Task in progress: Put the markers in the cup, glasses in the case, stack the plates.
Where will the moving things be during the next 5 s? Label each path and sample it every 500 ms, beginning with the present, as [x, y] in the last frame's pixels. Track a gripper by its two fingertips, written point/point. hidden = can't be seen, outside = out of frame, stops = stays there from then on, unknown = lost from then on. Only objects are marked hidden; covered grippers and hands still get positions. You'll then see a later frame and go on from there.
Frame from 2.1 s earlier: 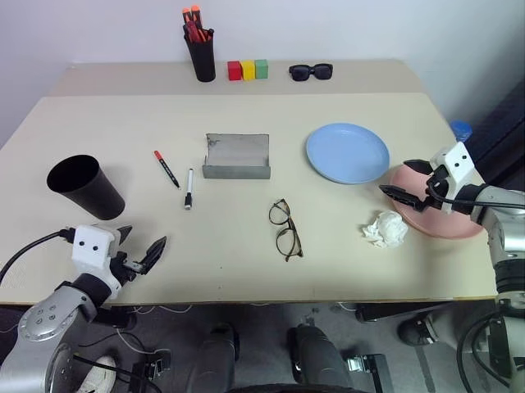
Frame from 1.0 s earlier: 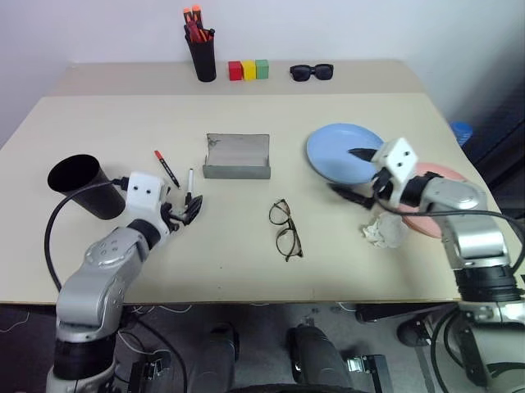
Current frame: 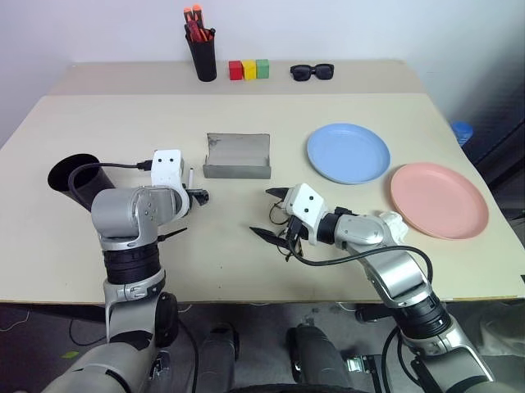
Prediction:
white marker with black cap: [189, 188] [189, 176] [131, 148] [34, 117] [54, 143] hidden hidden hidden hidden hidden hidden
black marker with red cap: hidden hidden hidden [167, 169] [167, 169] [167, 169] hidden hidden hidden [75, 102] [32, 117]
left gripper: [174, 194]/[206, 196] [183, 182]/[193, 183] [132, 160]/[139, 160] [45, 138]/[52, 136] [49, 151]/[64, 147] [30, 161]/[76, 141] [135, 161]/[174, 156] [148, 172]/[175, 169] [156, 152]/[162, 151] [86, 126]/[93, 123] [41, 142]/[52, 139]
right gripper: [249, 227]/[265, 191] [248, 226]/[265, 190] [241, 211]/[261, 177] [230, 187]/[253, 155] [228, 189]/[251, 157] [228, 192]/[250, 158] [236, 192]/[258, 160] [256, 193]/[278, 162] [259, 199]/[281, 169] [243, 197]/[265, 163] [231, 194]/[251, 158]

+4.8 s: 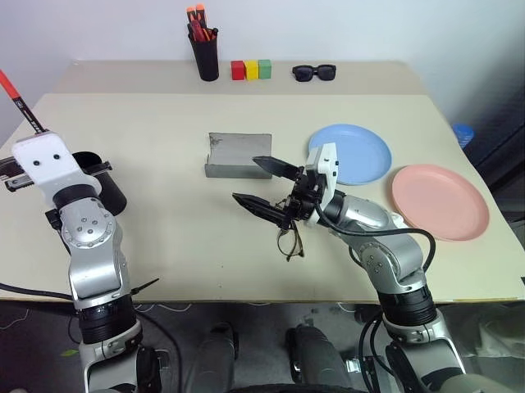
black marker with red cap: [25, 109] [43, 129] [87, 175] [84, 179] stops
grey glasses case: [237, 156] [237, 156] [237, 156] [234, 156] [233, 159] [228, 170] [221, 204] [217, 208] stops
tortoiseshell eyeglasses: [286, 229] [286, 229] [286, 229] [283, 229] [282, 228] [282, 228] [282, 228] [282, 228] [282, 228] [281, 226] [259, 186]
left gripper: [39, 138]/[47, 134] [43, 148]/[59, 145] [27, 157]/[74, 136] [162, 163]/[198, 168] [211, 165]/[233, 180] [221, 182]/[228, 189] [208, 219]/[212, 226] [217, 209]/[219, 228] [207, 219]/[211, 241] [189, 244]/[195, 267] [162, 240]/[176, 255]
right gripper: [232, 194]/[253, 159] [230, 194]/[249, 157] [230, 194]/[249, 158] [271, 211]/[286, 173] [297, 220]/[311, 182] [299, 223]/[314, 184] [292, 226]/[308, 194] [280, 229]/[299, 209] [269, 227]/[290, 216] [278, 220]/[282, 218] [256, 189]/[260, 185]

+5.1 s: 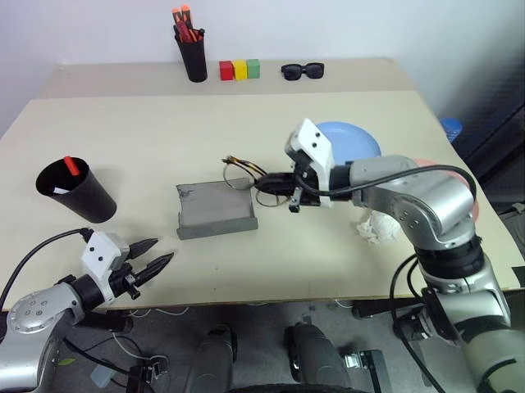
grey glasses case: [217, 208] [219, 209] [221, 211] [221, 211] [221, 211] [221, 211] [223, 213] [222, 211] [222, 213] [222, 216] [222, 220]
tortoiseshell eyeglasses: [256, 181] [214, 192] [221, 215] [221, 218] [221, 218] [221, 218] [222, 218] [222, 218] [222, 218] hidden hidden
left gripper: [158, 240]/[174, 253] [143, 240]/[162, 251] [143, 238]/[162, 249] [159, 215]/[175, 224] [196, 168]/[204, 172] [206, 170]/[211, 173] [207, 182]/[212, 184] [205, 173]/[209, 175] [200, 176]/[205, 179] [203, 185]/[208, 188] [207, 193]/[211, 196]
right gripper: [253, 185]/[257, 181] [213, 195]/[216, 190] [221, 217]/[225, 205] [232, 217]/[239, 191] [269, 216]/[281, 186] [284, 207]/[299, 175] [287, 199]/[303, 169] [285, 201]/[300, 171] [288, 202]/[304, 172] [296, 197]/[311, 168] [304, 192]/[319, 165]

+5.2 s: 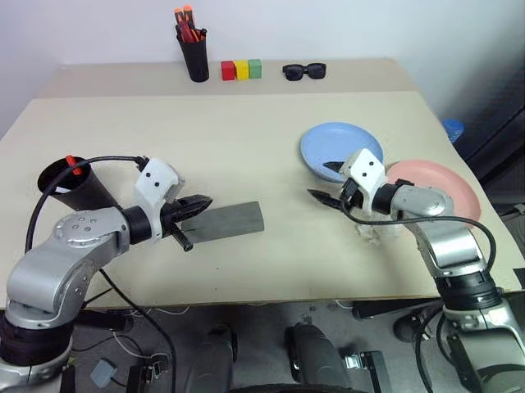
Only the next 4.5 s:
blue plate: [342, 151] [342, 149] [357, 138] [430, 165] [434, 184] [437, 196] stops
crumpled white tissue: [380, 227] [380, 227] [381, 228] [388, 231] [385, 229] [383, 228] [381, 227] [393, 197] [414, 194] [417, 196]
left gripper: [208, 197]/[212, 201] [225, 215]/[228, 219] [227, 220]/[230, 224] [241, 212]/[244, 215] [253, 218]/[256, 222] [261, 223]/[264, 226] [263, 222]/[266, 226] [266, 221]/[269, 225] [260, 218]/[263, 221] [188, 199]/[192, 202]
right gripper: [308, 190]/[322, 164] [326, 188]/[337, 167] [346, 176]/[352, 168] [406, 196]/[411, 190] [405, 207]/[413, 191] [390, 225]/[401, 198] [370, 236]/[379, 213] [392, 195]/[395, 189] [411, 190]/[428, 172] [373, 191]/[391, 169]

